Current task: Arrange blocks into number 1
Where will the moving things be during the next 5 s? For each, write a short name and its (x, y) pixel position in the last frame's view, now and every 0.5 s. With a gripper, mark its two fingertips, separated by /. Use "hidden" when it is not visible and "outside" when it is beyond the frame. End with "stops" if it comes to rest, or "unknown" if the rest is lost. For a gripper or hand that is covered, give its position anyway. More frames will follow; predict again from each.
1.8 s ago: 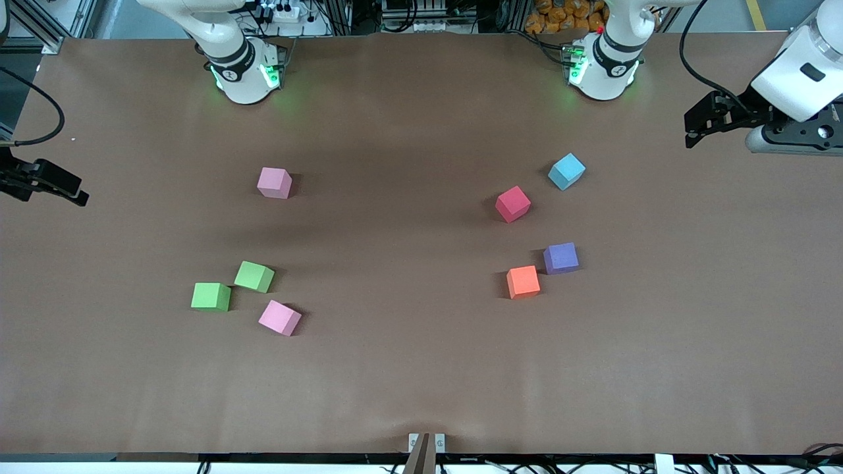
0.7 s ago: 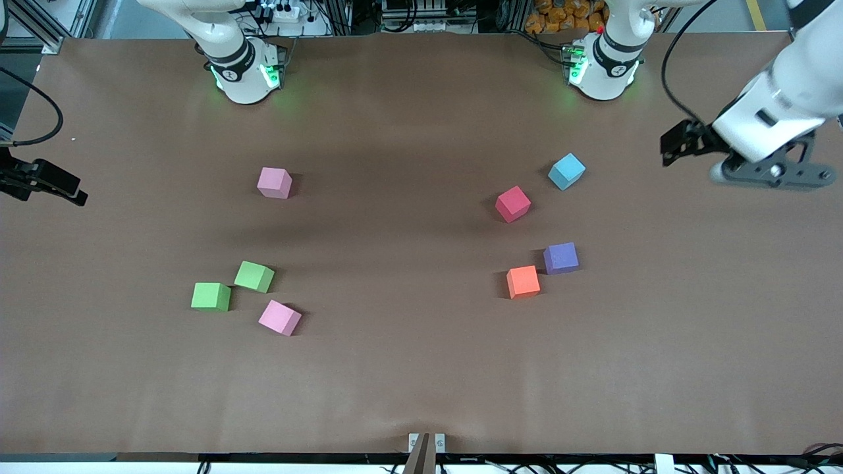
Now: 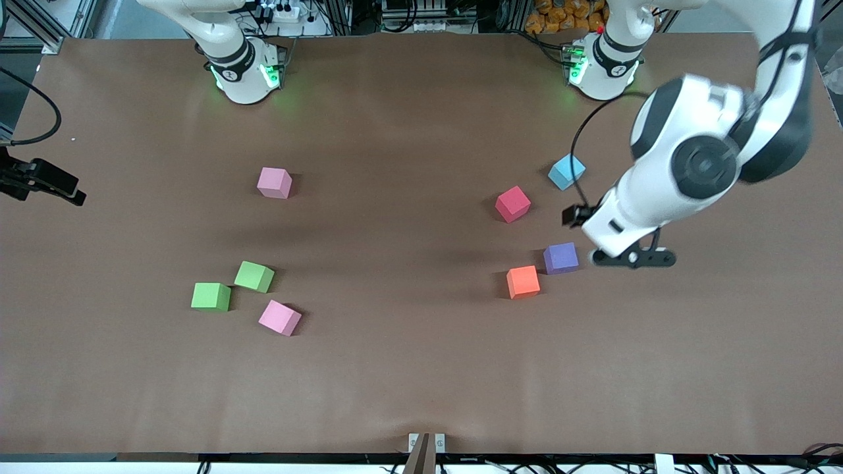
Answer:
purple block: (561, 258) (561, 258) (561, 258) (561, 258) (561, 258) hidden hidden hidden hidden hidden (406, 150)
robot's left gripper: (573, 226)/(619, 226) (554, 254)/(593, 247) (547, 264)/(582, 255) (545, 264)/(580, 256) (543, 263)/(578, 255) (547, 261)/(570, 256) (516, 225)/(541, 222) (435, 159)/(459, 156) (401, 135)/(422, 134) (394, 146)/(414, 145) (386, 146)/(417, 144)
robot's right gripper: (30, 196)/(82, 201) (29, 196)/(81, 201) (29, 196)/(81, 200) (30, 196)/(82, 201) (53, 209)/(103, 213) (122, 280)/(160, 287) (154, 297)/(190, 304) (174, 303)/(210, 307) (183, 305)/(219, 308) (189, 305)/(223, 306) (195, 304)/(219, 305)

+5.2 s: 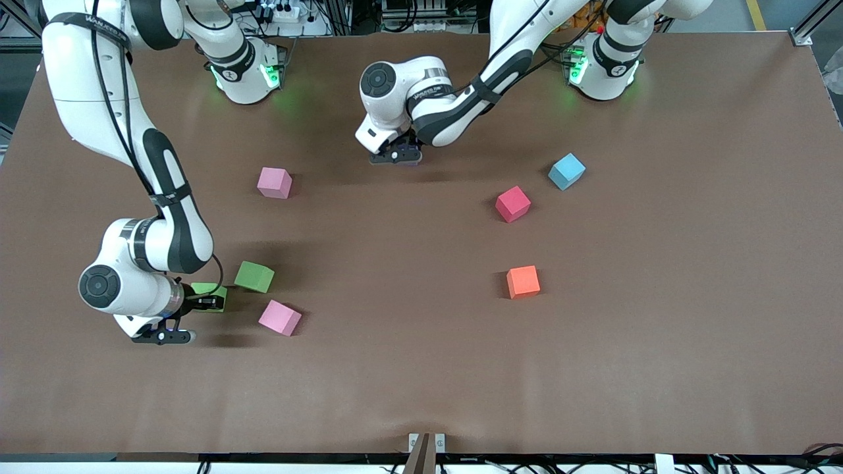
green block: (208, 296) (211, 299) (213, 302) hidden hidden hidden hidden hidden hidden hidden (406, 175)
robot's left gripper: (385, 150)/(417, 148) (400, 185)/(433, 178) (430, 224)/(463, 213) (465, 253)/(499, 241) (511, 278)/(545, 264) (521, 285)/(553, 270) (516, 283)/(550, 270) (508, 279)/(541, 267) (510, 280)/(544, 268) (507, 285)/(540, 274) (507, 288)/(537, 279)
robot's right gripper: (195, 305)/(218, 305) (176, 314)/(201, 314) (221, 303)/(247, 307) (324, 257)/(349, 262) (374, 210)/(398, 214) (394, 184)/(416, 185) (392, 176)/(413, 178) (391, 174)/(413, 175) (392, 172)/(414, 173) (386, 172)/(418, 175) (350, 186)/(384, 193)

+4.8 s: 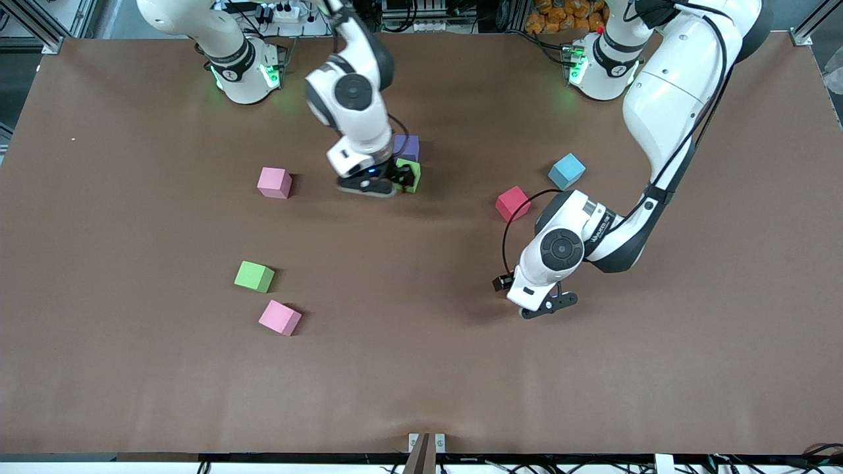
orange block: hidden hidden hidden (441, 230) (410, 204) (404, 192) stops
green block: (254, 276) (254, 276) (254, 276) (254, 276) (254, 276) (254, 276) (254, 276) (254, 276) (254, 276) (259, 275) (271, 270)
robot's left gripper: (504, 287)/(537, 276) (510, 287)/(532, 281) (483, 277)/(504, 271) (424, 234)/(445, 230) (397, 203)/(418, 200) (391, 192)/(412, 190) (387, 191)/(418, 188) (393, 205)/(426, 201) (443, 226)/(477, 215) (483, 224)/(515, 211) (513, 220)/(543, 204)
robot's right gripper: (369, 184)/(403, 189) (325, 193)/(360, 203) (244, 228)/(277, 244) (179, 240)/(212, 258) (158, 243)/(190, 262) (159, 257)/(187, 280) (188, 274)/(212, 298) (222, 286)/(246, 308) (226, 288)/(256, 300) (230, 279)/(262, 288) (239, 278)/(260, 284)

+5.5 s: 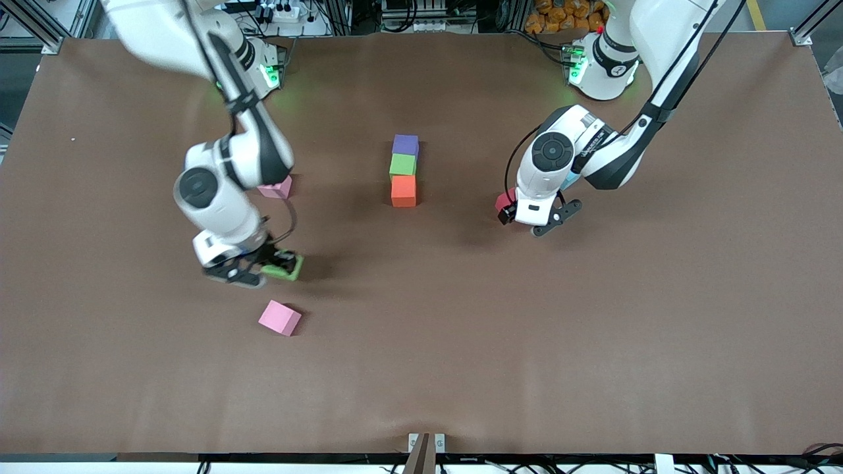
green block: (283, 265) (344, 242) (387, 233) (400, 222) (401, 218) (401, 216) (400, 216) (400, 216) (400, 216) (400, 216) hidden
red block: (512, 203) (512, 203) (512, 203) (507, 207) (500, 217) (492, 226) (484, 235) (463, 241) hidden (420, 254) (413, 251)
robot's left gripper: (510, 220)/(537, 201) (503, 218)/(530, 199) (497, 214)/(524, 196) (496, 209)/(514, 197) (490, 213)/(508, 202) (477, 227)/(496, 217) (474, 234)/(493, 223) (449, 240)/(471, 235) (427, 247)/(450, 244) (409, 251)/(432, 248) (398, 248)/(421, 246)
robot's right gripper: (268, 267)/(288, 271) (331, 243)/(353, 245) (374, 236)/(395, 237) (389, 224)/(410, 225) (391, 218)/(411, 219) (387, 217)/(413, 217) (372, 223)/(406, 226) (299, 244)/(333, 254) (214, 261)/(245, 275) (152, 242)/(190, 251) (114, 228)/(160, 235)

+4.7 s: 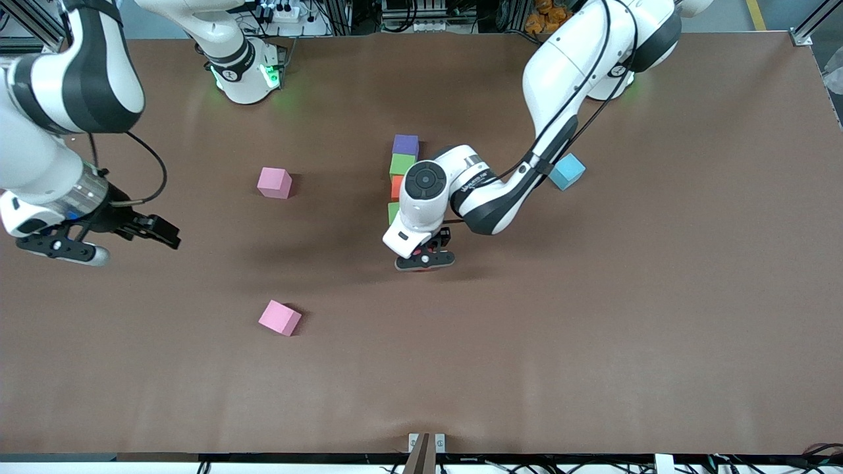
red block: (420, 254) (410, 250) (406, 246) stops
robot's left gripper: (405, 252)/(428, 249) (395, 244)/(418, 243) (393, 241)/(415, 240) (390, 238)/(412, 237) (385, 235)/(414, 234) (379, 235)/(414, 234) (390, 238)/(426, 236) (448, 264)/(487, 253) (530, 271)/(571, 254) (561, 243)/(600, 225) (593, 205)/(634, 190)
robot's right gripper: (135, 237)/(176, 245) (101, 223)/(148, 230) (65, 210)/(117, 216) (53, 195)/(106, 202) (52, 195)/(105, 201) (63, 196)/(113, 201) (63, 196)/(113, 201) (62, 196)/(111, 202) stops

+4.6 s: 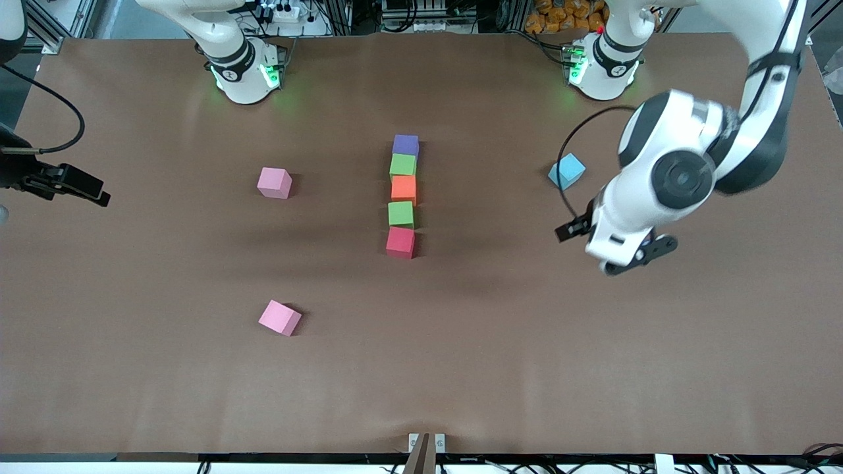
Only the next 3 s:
robot's left gripper: (566, 235)/(606, 217) (602, 204)/(644, 190) (660, 212)/(709, 204) (675, 180)/(729, 177) (699, 161)/(758, 158) stops

